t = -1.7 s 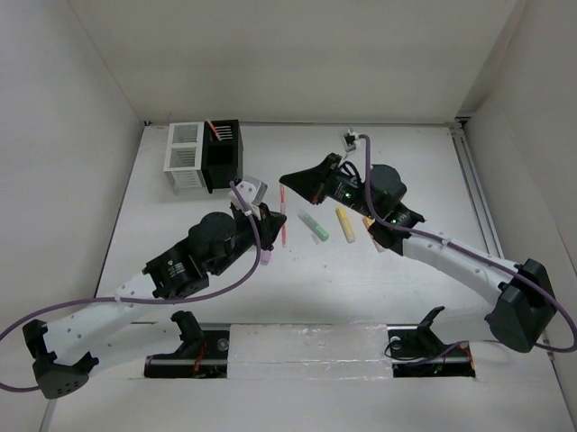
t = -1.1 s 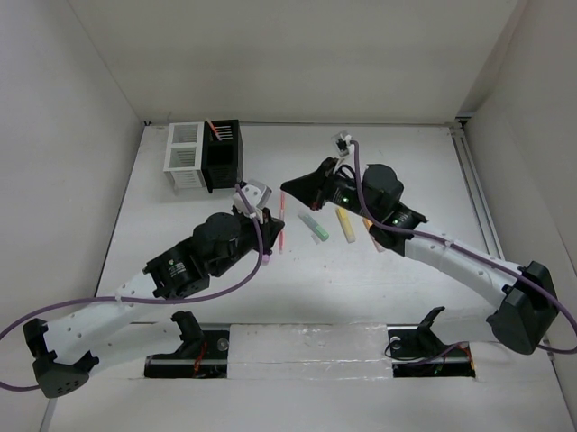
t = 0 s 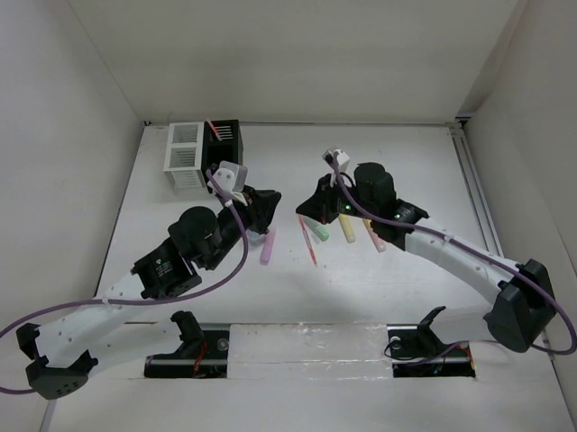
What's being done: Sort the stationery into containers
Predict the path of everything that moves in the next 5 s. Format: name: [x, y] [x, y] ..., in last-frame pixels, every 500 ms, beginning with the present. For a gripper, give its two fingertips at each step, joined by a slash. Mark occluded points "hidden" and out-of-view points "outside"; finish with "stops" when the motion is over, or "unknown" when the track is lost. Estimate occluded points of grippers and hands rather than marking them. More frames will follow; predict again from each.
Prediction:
red pen: [307, 239] [313, 231] [318, 223] [315, 228] [302, 209] [289, 190] hidden hidden hidden hidden hidden
robot's left gripper: [275, 191]/[279, 192] [276, 197]/[306, 216] [301, 207]/[325, 231] [308, 207]/[327, 226] [321, 217]/[322, 218] [317, 211]/[319, 212] [258, 143]/[261, 143] [213, 104]/[216, 103] [210, 101]/[212, 100] [214, 113]/[216, 113] [218, 125]/[220, 124]
robot's right gripper: [297, 209]/[297, 209] [312, 190]/[312, 190] [319, 188]/[319, 188] [316, 193]/[316, 193] [316, 193]/[316, 192] [317, 203]/[322, 183] [356, 181]/[370, 169] [353, 196]/[367, 185] [345, 197]/[359, 189] stops

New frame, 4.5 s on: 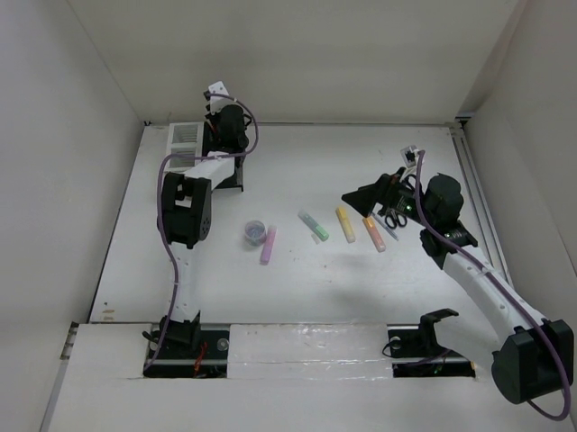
blue pen: [382, 223] [382, 223] [382, 223] [382, 223] [382, 223] [382, 223] [382, 223] [382, 223] [381, 224] [379, 198] [377, 179]
robot's left gripper: [214, 114]/[216, 113] [218, 125]/[220, 124] [213, 131]/[230, 122] [208, 104]/[238, 87] [223, 123]/[254, 106] [267, 196]/[301, 188] [262, 204]/[297, 196] [264, 206]/[299, 198] [263, 206]/[298, 199] [262, 206]/[297, 199] [282, 219]/[315, 214]
robot's right gripper: [343, 195]/[358, 189] [346, 195]/[361, 187] [345, 196]/[360, 187] [344, 197]/[360, 189] [372, 203]/[394, 203] [387, 199]/[401, 198] [378, 207]/[387, 205] [375, 217]/[384, 215] [378, 219]/[381, 219] [378, 208]/[378, 208] [381, 168]/[381, 168]

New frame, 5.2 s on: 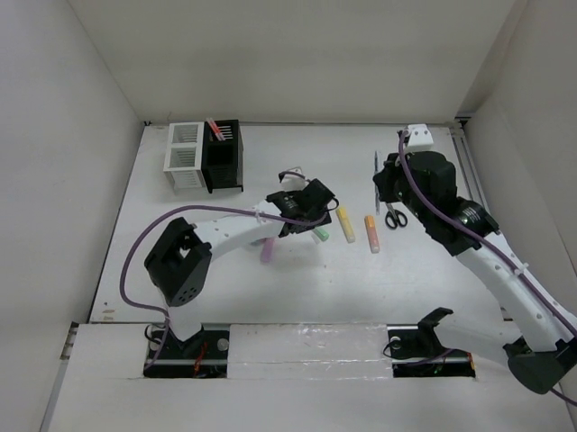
blue pen: [376, 183] [377, 189] [376, 194] [377, 195] [377, 195] [376, 194] [311, 227] [282, 219] [280, 221] [282, 217] [283, 214]
robot's left gripper: [290, 227]/[320, 219] [298, 239]/[322, 230] [298, 242]/[318, 234] [303, 241]/[316, 236] [308, 239]/[309, 238] [298, 223]/[300, 223] [261, 163]/[262, 163] [270, 171]/[272, 171] stops
robot's right gripper: [378, 176]/[378, 176] [377, 184]/[377, 184] [376, 187]/[376, 187] [377, 188]/[378, 188] [377, 188]/[377, 188] [375, 187]/[375, 187] [307, 222]/[308, 222] [278, 214]/[278, 214] [278, 215]/[278, 215] [280, 211]/[280, 211] [282, 207]/[282, 207]

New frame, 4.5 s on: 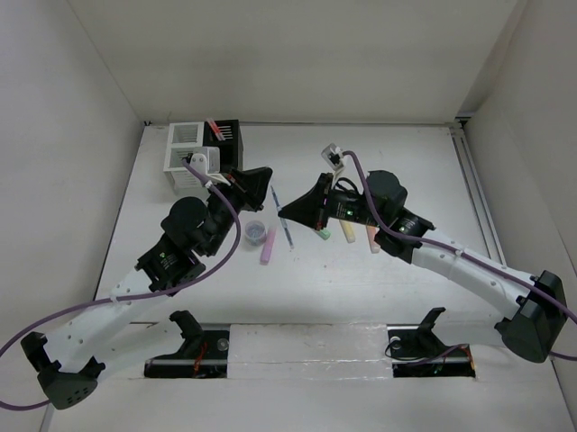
blue pen: [282, 217] [283, 214] [283, 212] [288, 209] [288, 201] [288, 195] [288, 176] [288, 156] [292, 166] [303, 167] [304, 180]
robot's left gripper: [267, 168]/[269, 168] [269, 168]/[271, 169] [271, 169]/[273, 169] [274, 169]/[276, 169] [280, 168]/[282, 168] [285, 165]/[286, 165] [281, 165]/[282, 165] [288, 182]/[290, 182] [262, 186]/[293, 188] [250, 182]/[279, 187] [279, 177]/[308, 190]
robot's right gripper: [280, 211]/[280, 211] [281, 207]/[282, 207] [281, 204]/[281, 204] [285, 201]/[285, 201] [287, 194]/[287, 194] [289, 188]/[289, 188] [286, 184]/[286, 184] [289, 152]/[289, 152] [294, 160]/[294, 160] [303, 162]/[303, 162] [305, 176]/[305, 176]

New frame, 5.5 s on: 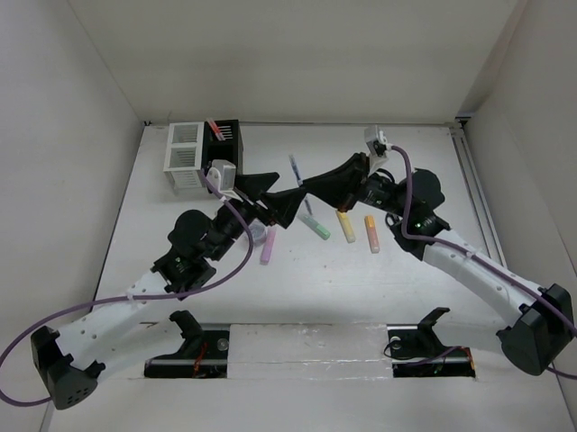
blue pen: [300, 185] [295, 191] [291, 185] [288, 175] hidden hidden hidden hidden hidden hidden hidden
robot's left gripper: [277, 173]/[305, 187] [283, 173]/[300, 182] [295, 176]/[297, 177] [270, 138]/[272, 137] [212, 90]/[214, 89] [211, 100]/[213, 99] [213, 129]/[220, 126] [201, 99]/[233, 83] [266, 119]/[301, 102] [291, 210]/[320, 195] [297, 223]/[319, 209]
robot's right gripper: [302, 183]/[302, 182] [296, 190]/[296, 189] [294, 189]/[294, 188] [322, 198]/[333, 173] [334, 215]/[346, 188] [325, 219]/[337, 196] [324, 219]/[336, 196] [325, 220]/[336, 197] [389, 171]/[421, 170] [413, 183]/[447, 184] [388, 195]/[420, 191]

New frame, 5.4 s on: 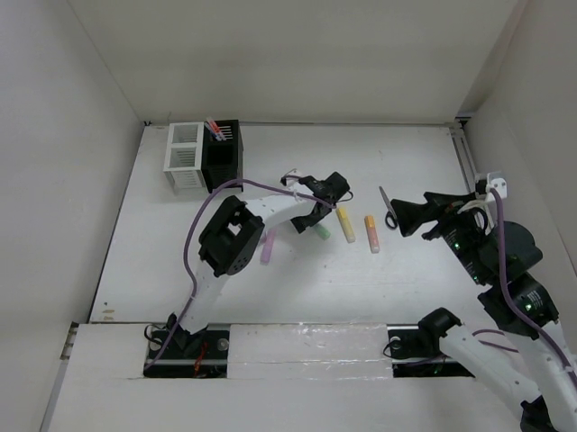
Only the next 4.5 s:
green highlighter: [315, 225] [314, 224] [300, 196] hidden hidden hidden hidden hidden hidden [182, 138]
robot's left gripper: [299, 226]/[314, 216] [307, 220]/[311, 217] [295, 196]/[300, 194] [220, 107]/[226, 104] [160, 86]/[165, 82] [174, 101]/[179, 99] [171, 126]/[176, 124] [163, 106]/[185, 93] [187, 76]/[223, 63] [254, 211]/[289, 211]
robot's right gripper: [393, 197]/[424, 191] [396, 198]/[427, 192] [391, 198]/[421, 192] [374, 201]/[403, 193] [354, 208]/[379, 197] [342, 205]/[366, 194] [340, 203]/[363, 192] [340, 206]/[362, 193] [351, 194]/[378, 184] [360, 206]/[387, 193]

